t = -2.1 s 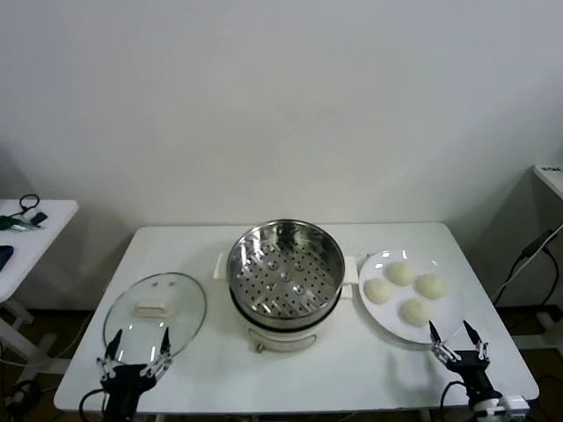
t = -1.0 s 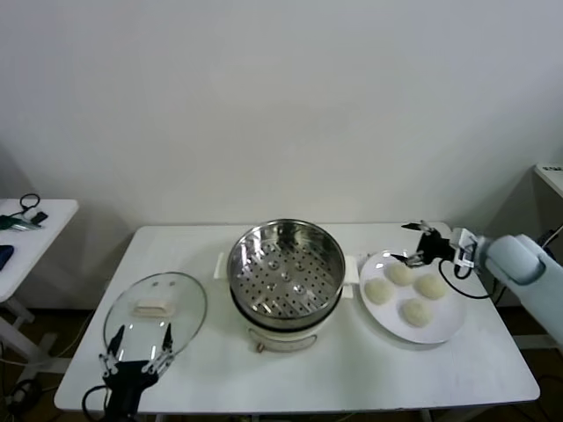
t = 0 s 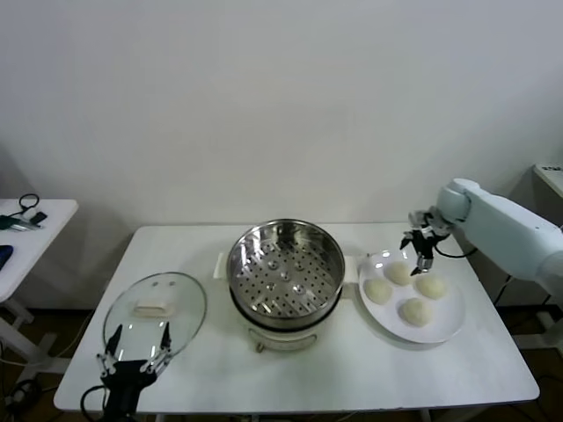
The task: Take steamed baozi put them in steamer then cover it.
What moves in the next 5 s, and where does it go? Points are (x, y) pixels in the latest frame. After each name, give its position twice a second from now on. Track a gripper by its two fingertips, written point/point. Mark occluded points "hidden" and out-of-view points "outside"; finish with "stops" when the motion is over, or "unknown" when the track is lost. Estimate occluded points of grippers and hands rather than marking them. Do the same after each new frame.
white baozi: (399, 273) (399, 273) (399, 273) (394, 253) (359, 233) (310, 222) (295, 233) (288, 246) stops
robot's right gripper: (406, 263)/(415, 289) (404, 270)/(412, 295) (406, 274)/(411, 293) (400, 256)/(405, 275) (362, 201)/(368, 223) (302, 212)/(322, 230) (288, 233)/(311, 242) (281, 249)/(303, 255) (280, 231)/(311, 241) (360, 231)/(383, 256) (384, 271)/(393, 300)

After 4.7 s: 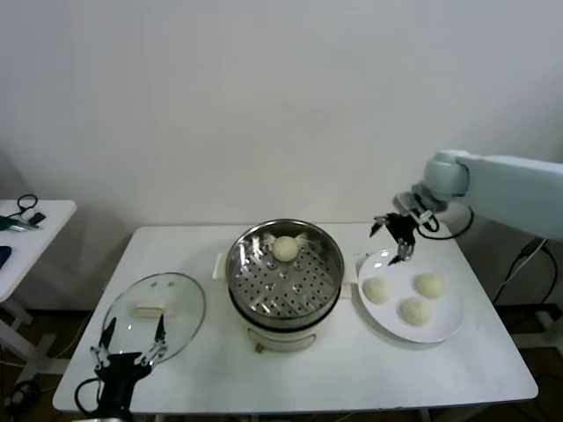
white baozi: (377, 290) (377, 290) (368, 276) (353, 253) (337, 230) (288, 236) (260, 263) (255, 270) stops
robot's right gripper: (378, 250)/(393, 279) (384, 278)/(391, 306) (382, 286)/(386, 312) (384, 284)/(387, 306) (365, 230)/(370, 253) (285, 230)/(290, 255) (263, 260)/(268, 284) (264, 255)/(272, 285) (354, 230)/(368, 259) (415, 274)/(427, 304) (418, 300)/(429, 330)

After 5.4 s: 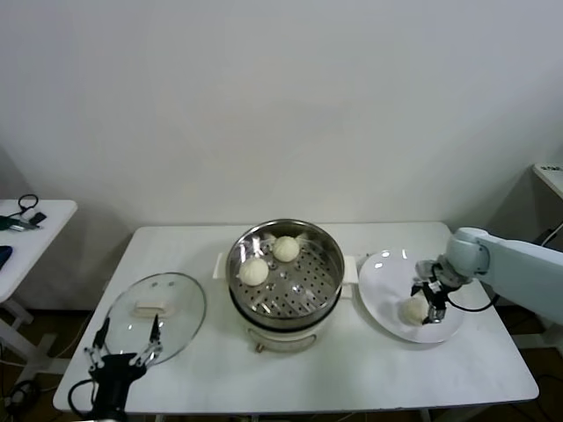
white baozi: (416, 311) (382, 277) (348, 242) (312, 264) (289, 299) stops
robot's right gripper: (417, 307)/(426, 335) (415, 303)/(424, 326) (363, 228)/(381, 250) (290, 268)/(319, 279) (277, 303)/(306, 305) (273, 305)/(307, 306) (315, 250)/(349, 264) (418, 233)/(438, 260) (436, 264)/(449, 292) (434, 281)/(446, 308) (433, 286)/(441, 307)

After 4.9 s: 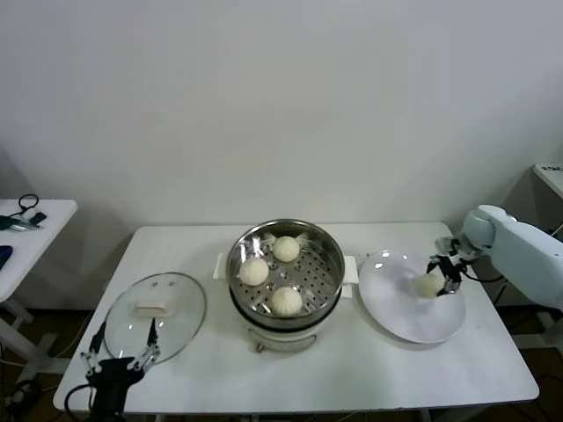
white baozi: (429, 286) (393, 275) (356, 263) (319, 252) (316, 266) (318, 274) stops
robot's left gripper: (110, 338)/(157, 333) (111, 337)/(158, 333) (113, 334)/(160, 331) (110, 332)/(157, 329) (109, 330)/(156, 327) (109, 332)/(156, 328) (108, 331)/(155, 327) (104, 326)/(151, 324) (104, 322)/(152, 321) (90, 322)/(140, 324) (117, 327)/(146, 340)
robot's right gripper: (433, 285)/(442, 308) (431, 271)/(439, 292) (376, 226)/(383, 250) (325, 247)/(331, 273) (321, 263)/(327, 287) (321, 267)/(328, 292) (316, 244)/(322, 277) (341, 187)/(328, 218) (395, 197)/(369, 217) (443, 276)/(412, 283) (453, 305)/(421, 307)

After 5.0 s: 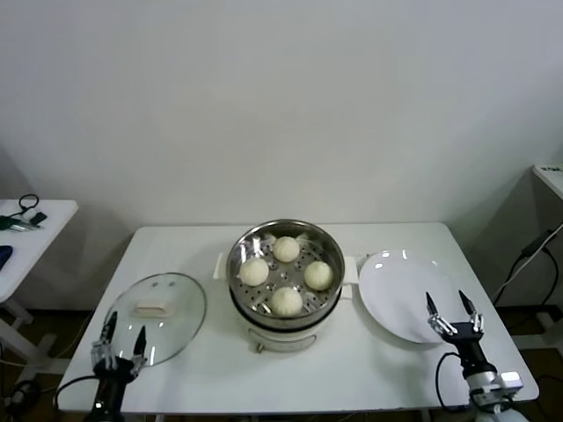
glass lid with white handle: (155, 319) (155, 319) (155, 319) (154, 316) (152, 316) (143, 311) (137, 289) (161, 260) (225, 259) (271, 259) (281, 264)
robot's left gripper: (117, 327)/(146, 340) (142, 323)/(155, 339) (147, 308)/(156, 325) (142, 302)/(150, 317) (145, 305)/(148, 310) (143, 307)/(144, 308) (111, 276)/(113, 278) (142, 247)/(144, 249) (217, 244)/(219, 246) (266, 244)/(267, 246) (279, 249)/(279, 251)
robot's right gripper: (453, 305)/(421, 307) (460, 319)/(427, 318) (464, 323)/(431, 321) (464, 327)/(430, 325) (462, 330)/(428, 328) (462, 328)/(428, 327) (461, 326)/(427, 324) (461, 324)/(427, 322) (459, 322)/(425, 321) (465, 322)/(430, 321) (467, 324)/(432, 322)

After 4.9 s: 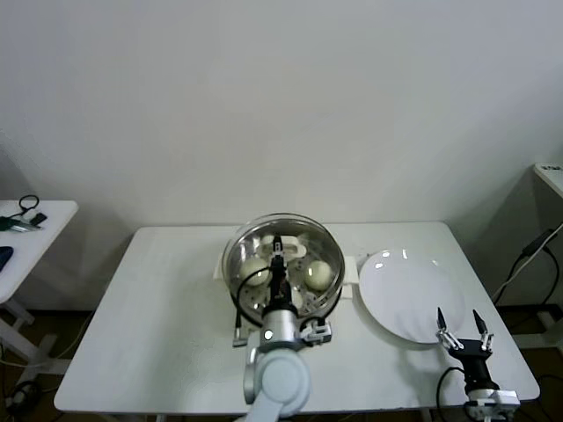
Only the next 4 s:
robot's left gripper: (277, 248)/(278, 250) (279, 253)/(280, 255) (280, 253)/(281, 255) (279, 253)/(280, 255) (284, 254)/(285, 259) (287, 247)/(293, 267) (259, 241)/(284, 264) (163, 272)/(203, 283) (139, 309)/(177, 310)
robot's right gripper: (466, 324)/(432, 322) (467, 325)/(432, 323) (466, 328)/(432, 325) (468, 326)/(433, 323) (465, 325)/(430, 324) (464, 325)/(429, 324) (463, 326)/(428, 324) (456, 324)/(421, 323) (452, 324)/(417, 324)

